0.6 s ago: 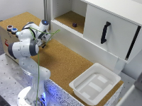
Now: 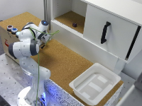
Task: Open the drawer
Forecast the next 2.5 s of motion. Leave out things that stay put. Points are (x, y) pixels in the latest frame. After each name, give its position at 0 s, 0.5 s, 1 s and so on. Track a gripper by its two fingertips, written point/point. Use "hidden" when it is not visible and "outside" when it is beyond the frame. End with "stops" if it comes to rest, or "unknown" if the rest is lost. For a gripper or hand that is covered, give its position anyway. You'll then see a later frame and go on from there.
gripper: (42, 41)/(37, 36) (42, 42)/(37, 37) (42, 42)/(37, 37) (42, 43)/(37, 37) (41, 42)/(38, 38) (40, 41)/(39, 39)

